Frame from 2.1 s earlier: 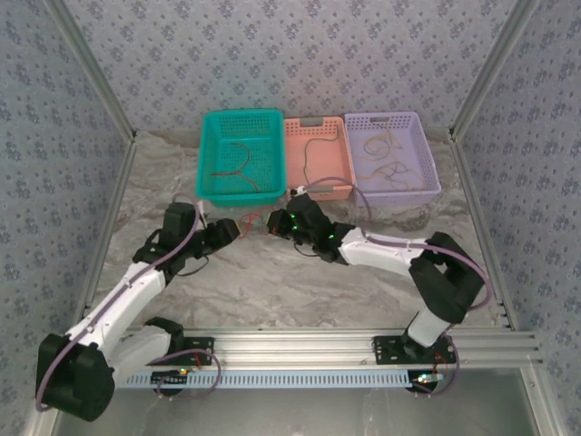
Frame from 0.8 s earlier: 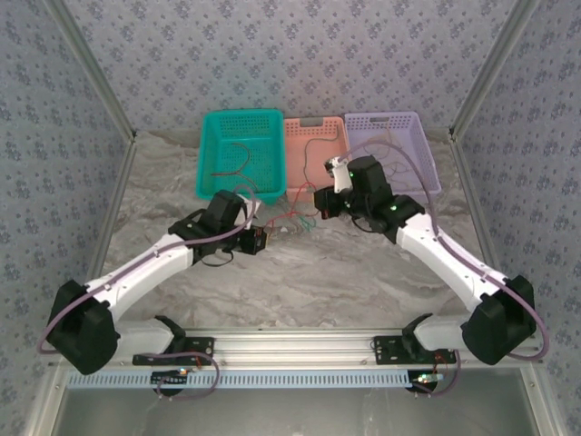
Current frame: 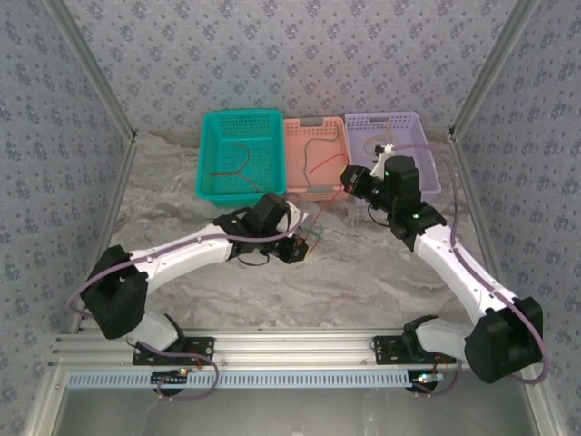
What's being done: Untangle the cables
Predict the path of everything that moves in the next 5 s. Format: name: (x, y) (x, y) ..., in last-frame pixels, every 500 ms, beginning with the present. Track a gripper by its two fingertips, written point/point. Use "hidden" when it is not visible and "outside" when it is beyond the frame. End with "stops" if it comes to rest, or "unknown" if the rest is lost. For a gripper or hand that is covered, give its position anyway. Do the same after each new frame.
red cable: (327, 198) (336, 195) (336, 189) (331, 199) (329, 206) (332, 209) (331, 209) stops
green cable: (313, 232) (322, 234) (327, 236) (314, 239) (305, 240) (304, 237) (302, 231) (300, 225) (301, 222) (305, 222) (308, 222)
robot's left gripper: (306, 254)/(306, 254) (314, 253)/(314, 253) (282, 251)/(297, 256) (268, 237)/(284, 238) (284, 243)/(299, 243) (298, 243)/(313, 244) (290, 243)/(307, 244) (268, 236)/(275, 234) (279, 240)/(286, 239) (279, 233)/(290, 235) (293, 219)/(310, 228)
robot's right gripper: (343, 170)/(343, 170) (350, 168)/(350, 168) (355, 168)/(356, 168) (353, 184)/(354, 184) (351, 189)/(351, 189) (359, 200)/(359, 201) (363, 208)/(363, 209) (365, 212)/(365, 213) (355, 213)/(355, 213) (358, 204)/(358, 204) (352, 216)/(352, 217)

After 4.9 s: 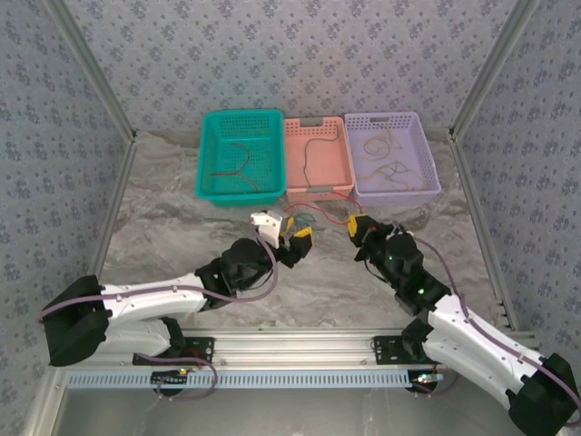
red cable: (327, 209) (328, 209) (342, 193) (344, 172) (336, 161) (321, 182) (306, 202) (296, 205) (290, 210) (300, 211) (322, 180)
robot's left gripper: (293, 220)/(310, 229) (297, 214)/(297, 215) (316, 241)/(316, 242) (343, 252)/(343, 253) (338, 260)/(346, 271) (288, 218)/(304, 228) (284, 182)/(292, 166) (269, 171)/(271, 160) (256, 148)/(256, 148) (260, 156)/(272, 156) (248, 199)/(267, 198)
robot's right gripper: (352, 216)/(352, 217) (354, 218)/(354, 219) (379, 170)/(378, 170) (354, 141)/(354, 141) (360, 118)/(360, 118) (344, 140)/(344, 140) (304, 172)/(305, 171) (290, 185)/(290, 185) (282, 197)/(283, 196) (276, 213)/(276, 212) (313, 156)/(314, 156)

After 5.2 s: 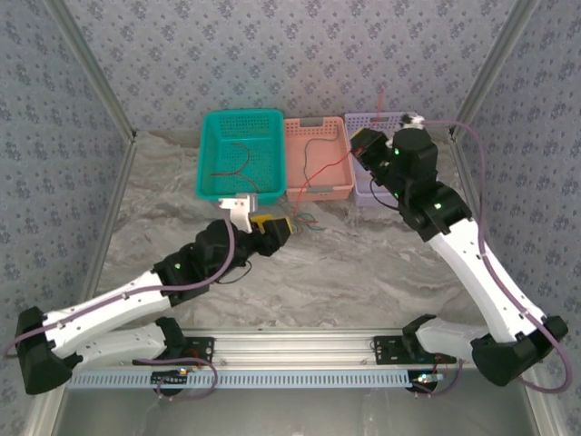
red cable: (333, 165) (346, 170) (348, 169) (363, 156) (370, 137) (350, 152) (313, 191) (305, 190) (252, 173) (227, 147) (231, 166)
robot's left gripper: (272, 218)/(288, 219) (298, 217)/(314, 222) (303, 212)/(303, 212) (296, 232)/(296, 232) (296, 272)/(296, 272) (278, 201)/(298, 211) (301, 190)/(318, 203) (309, 196)/(309, 196) (253, 159)/(253, 159) (229, 127)/(229, 127) (245, 152)/(245, 152)
robot's right gripper: (355, 135)/(356, 135) (382, 152)/(382, 153) (384, 154)/(384, 155) (399, 150)/(399, 150) (398, 104)/(398, 105) (344, 127)/(344, 127) (308, 168)/(309, 168) (306, 169)/(308, 169) (313, 170)/(328, 168) (293, 198)/(308, 191) (290, 203)/(305, 196)

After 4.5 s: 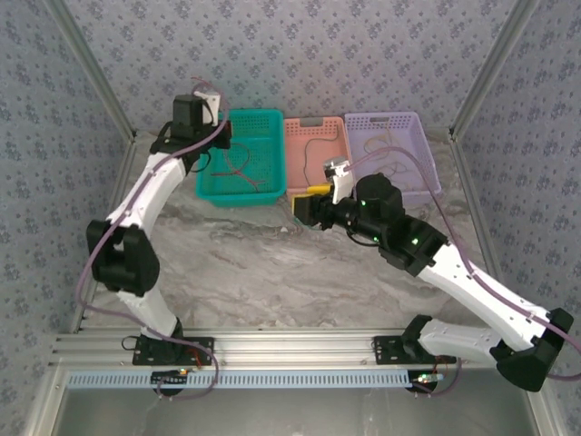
red cable: (227, 145) (231, 166) stops
green cable: (308, 222) hidden (308, 222) (308, 222) (308, 222) (308, 222) (311, 215) (306, 224) (301, 233) stops
robot's left gripper: (228, 128)/(228, 128) (244, 152)/(244, 152) (239, 151)/(254, 153) (257, 175)/(274, 178) (252, 237)/(265, 243) (243, 255)/(255, 260) (244, 253)/(257, 257) (270, 240)/(280, 237) (281, 235)/(287, 234) (285, 237)/(289, 236) (289, 236)/(289, 236)
robot's right gripper: (293, 198)/(308, 191) (290, 203)/(305, 196) (305, 200)/(321, 199) (330, 233)/(344, 241) (318, 229)/(327, 238) (322, 224)/(325, 228) (330, 215)/(331, 215) (325, 207)/(326, 207) (315, 215)/(316, 215) stops

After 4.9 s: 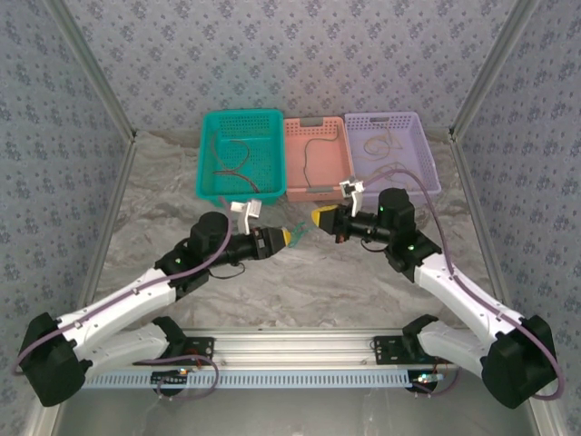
green cable: (297, 233) (299, 229) (306, 223) (327, 224) (341, 223) (328, 223) (313, 191) (313, 189) (313, 187) (311, 190) (308, 206)
robot's left gripper: (286, 237)/(290, 236) (278, 229)/(278, 229) (268, 234)/(268, 234) (305, 256)/(305, 256) (326, 266)/(326, 266) (309, 262)/(309, 262) (302, 236)/(302, 236) (301, 233)/(301, 233) (303, 233)/(303, 233) (303, 233)/(303, 233) (282, 213)/(296, 215)
robot's right gripper: (312, 214)/(313, 214) (323, 211)/(324, 211) (344, 199)/(345, 199) (358, 164)/(358, 164) (358, 163)/(358, 163) (388, 130)/(402, 140) (331, 217)/(341, 226) (314, 214)/(319, 224) (309, 220)/(313, 227) (312, 223)/(312, 224) (311, 225)/(312, 225)

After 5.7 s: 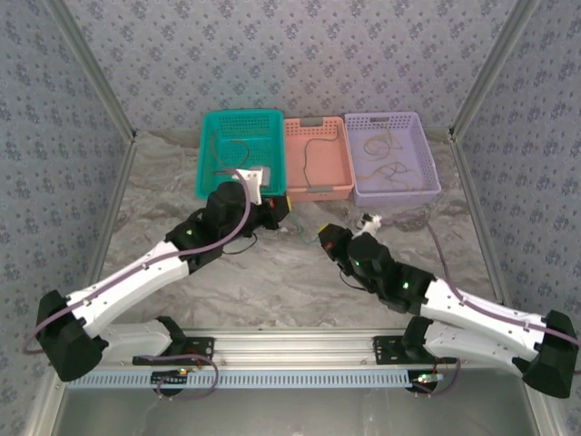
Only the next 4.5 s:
green cable: (302, 227) (297, 215) (297, 205) (307, 202) (312, 200) (313, 191) (314, 173) (313, 162) stops
robot's left gripper: (288, 198)/(288, 198) (280, 195)/(280, 195) (286, 171)/(286, 171) (307, 190)/(307, 190) (311, 194)/(311, 194) (281, 181)/(297, 184) (242, 214)/(262, 217) (226, 213)/(248, 216) (183, 213)/(214, 205) (150, 246)/(184, 237)
robot's right gripper: (321, 229)/(321, 229) (316, 244)/(316, 246) (351, 227)/(369, 228) (301, 213)/(313, 207) (300, 211)/(304, 210) (310, 204)/(311, 204) (313, 156)/(314, 156) (309, 157)/(317, 160) (346, 167)/(377, 173) (414, 229)/(448, 239)

